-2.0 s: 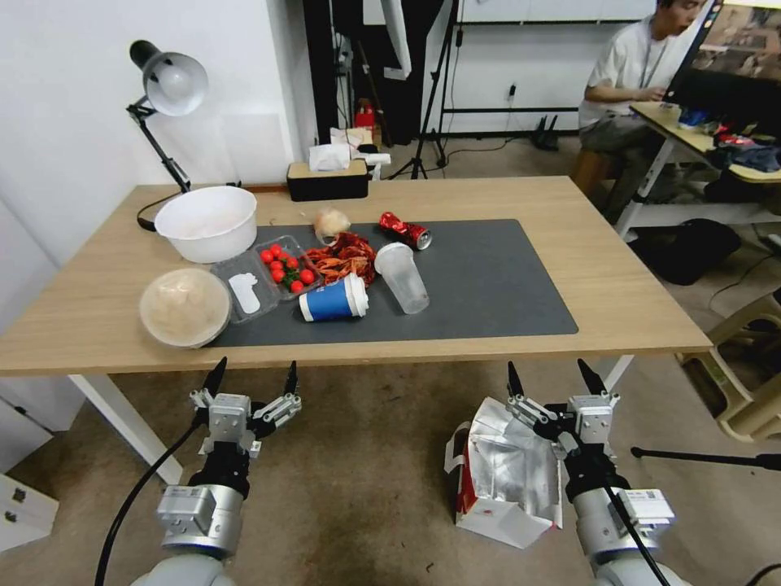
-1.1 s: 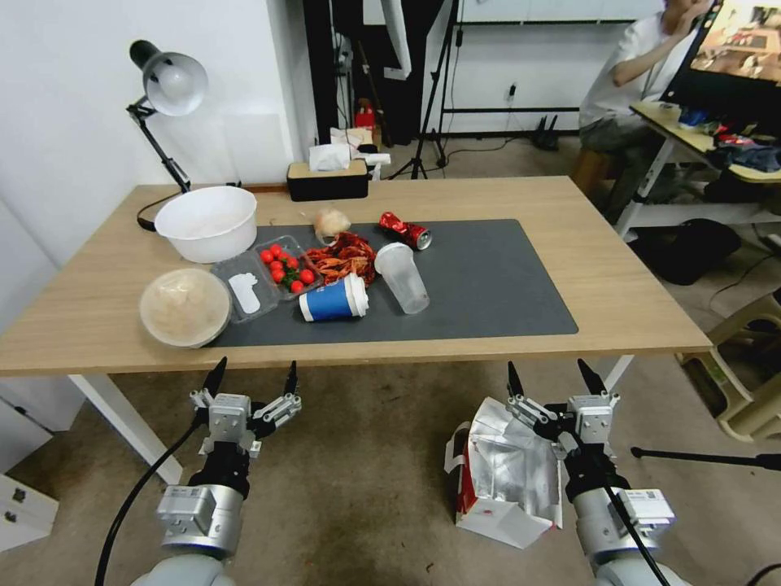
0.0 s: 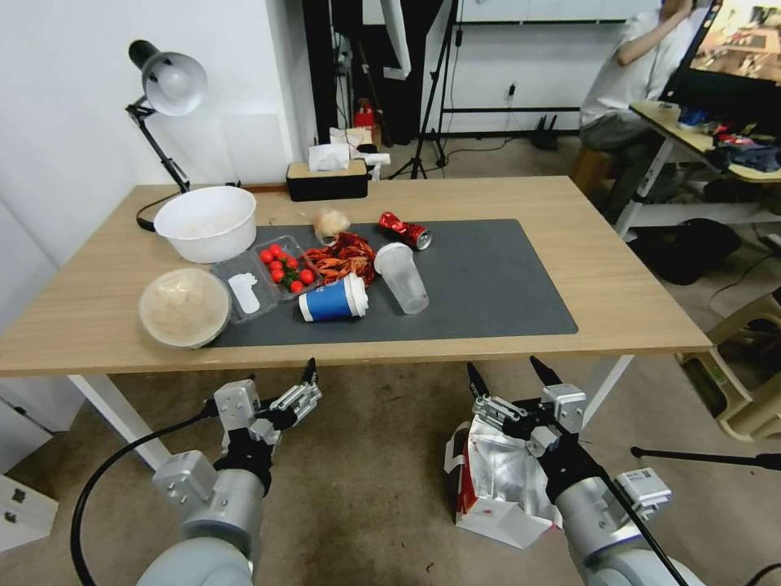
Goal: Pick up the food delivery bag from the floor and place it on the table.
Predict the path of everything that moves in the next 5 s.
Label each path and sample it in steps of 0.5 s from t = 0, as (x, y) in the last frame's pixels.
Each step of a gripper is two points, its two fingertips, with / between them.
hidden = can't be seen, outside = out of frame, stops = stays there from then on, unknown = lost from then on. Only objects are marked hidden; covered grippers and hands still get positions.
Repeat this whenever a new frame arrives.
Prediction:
red and white delivery bag: (506, 476) (506, 476) (508, 474) (509, 470) (510, 467) (512, 463) (513, 461) (515, 457) (517, 454) (520, 451) (524, 447)

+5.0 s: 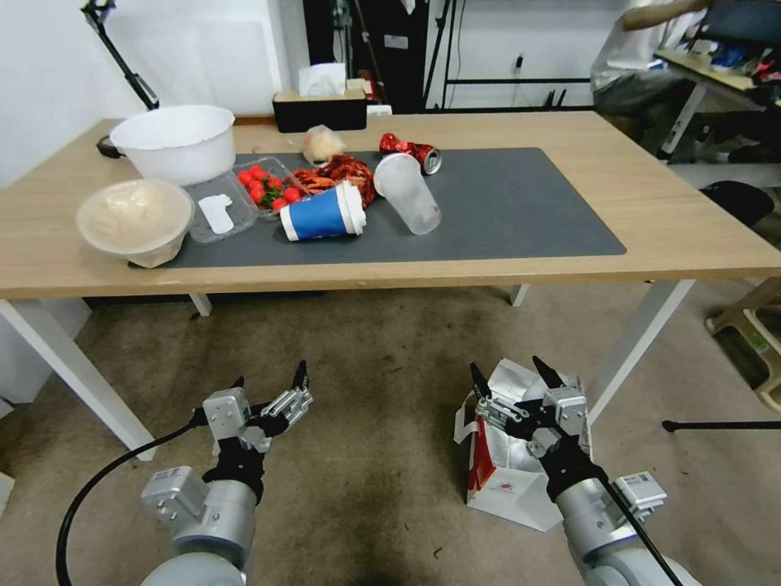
red and white delivery bag: (524, 447) (527, 443) (531, 440) (534, 436) (538, 432) (543, 426) (548, 421) (553, 417) stops
robot's right gripper: (534, 358)/(474, 365) (534, 359)/(475, 366) (533, 360)/(473, 367) (532, 361)/(473, 368) (531, 362)/(472, 369) (531, 361)/(471, 368) (530, 361)/(471, 368) (529, 362)/(470, 370) (528, 362)/(470, 370) (528, 363)/(470, 371) (588, 343)/(528, 352)

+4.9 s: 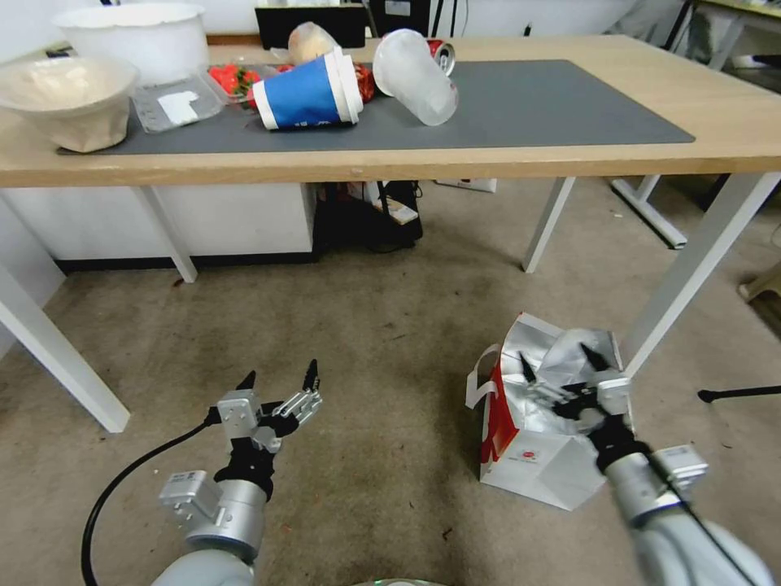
red and white delivery bag: (556, 413) (556, 413) (556, 413) (556, 413) (557, 413) (558, 412) (560, 418) (562, 435) (557, 451) (545, 458) (541, 469)
robot's left gripper: (253, 372)/(311, 359) (275, 371)/(332, 363) (276, 372)/(333, 364) (275, 376)/(331, 367) (273, 377)/(329, 368) (273, 378)/(329, 369) (268, 374)/(325, 365) (258, 371)/(316, 359) (245, 368)/(303, 354) (238, 368)/(298, 353) (235, 368)/(295, 351)
robot's right gripper: (558, 348)/(500, 356) (674, 332)/(609, 341) (658, 342)/(602, 350) (634, 347)/(584, 356) (616, 355)/(579, 361) (602, 361)/(589, 363) (579, 345)/(579, 345) (546, 324)/(546, 324) (521, 337)/(521, 337) (509, 351)/(509, 351) (500, 363)/(500, 363)

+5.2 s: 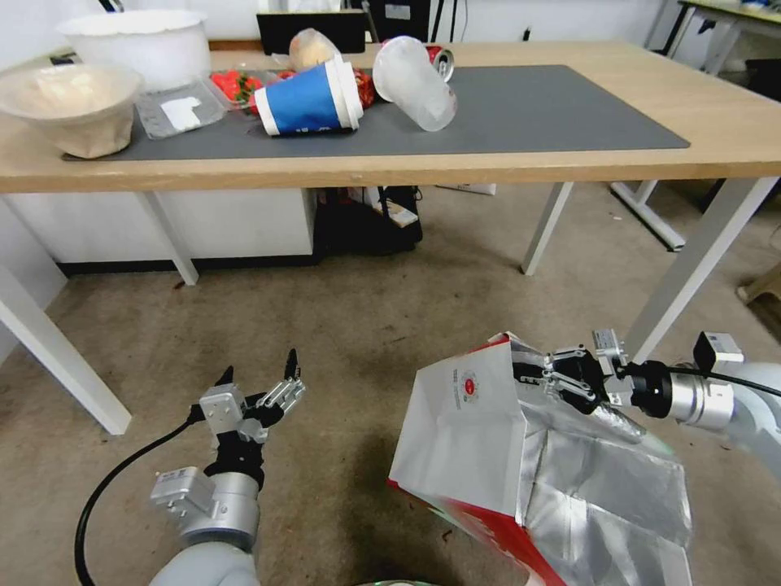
robot's right gripper: (499, 367)/(499, 367) (495, 374)/(495, 374) (495, 374)/(495, 374) (495, 376)/(495, 376) (495, 378)/(495, 378) (495, 378)/(495, 378) (495, 379)/(495, 379) (495, 381)/(495, 381) (495, 382)/(495, 382) stops

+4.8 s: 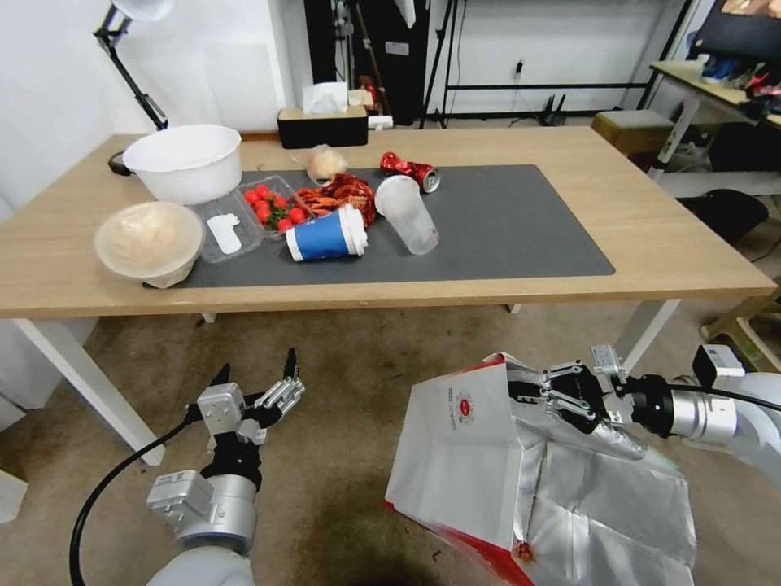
red and white delivery bag: (537, 487) (537, 487) (536, 487) (536, 487) (536, 488) (535, 489) (535, 490) (540, 475) (550, 450) (563, 343) (578, 256)
robot's right gripper: (495, 387)/(495, 387) (495, 386)/(495, 386) (494, 386)/(494, 386) (494, 388)/(494, 389) (494, 392)/(494, 392) (492, 394)/(492, 394) (493, 395)/(493, 395) (493, 396)/(493, 396) (514, 354)/(514, 354) (622, 185)/(622, 185) (661, 122)/(661, 122)

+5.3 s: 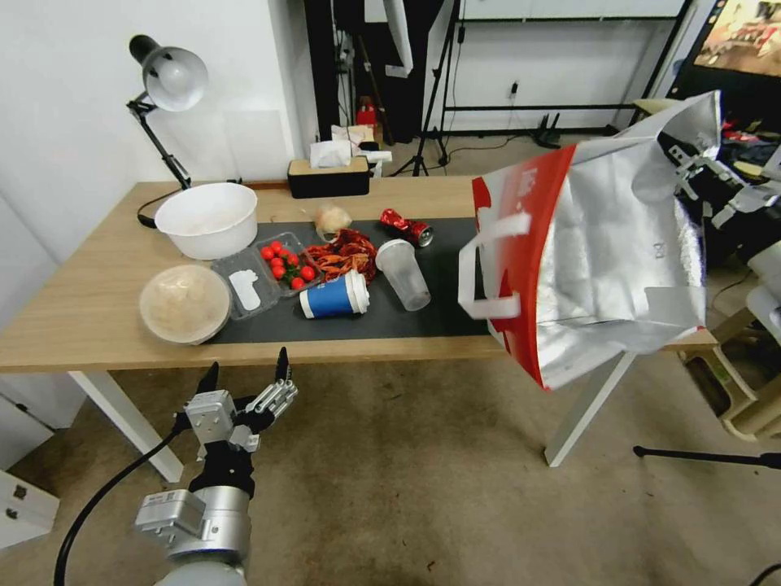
red and white delivery bag: (588, 242) (577, 230) (576, 242) (563, 221) (548, 221) (536, 221) stops
robot's left gripper: (220, 363)/(285, 348) (221, 365)/(286, 350) (222, 367)/(287, 353) (222, 369)/(287, 354) (221, 367)/(286, 353) (216, 362)/(283, 348) (208, 359)/(275, 345) (218, 364)/(284, 354) (233, 382)/(294, 376) stops
robot's right gripper: (664, 133)/(664, 133) (647, 152)/(647, 152) (648, 158)/(648, 158) (646, 152)/(639, 148) (650, 159)/(621, 146) (651, 174)/(606, 168) (612, 180)/(563, 201) (597, 291)/(544, 306) (582, 368)/(531, 375) stops

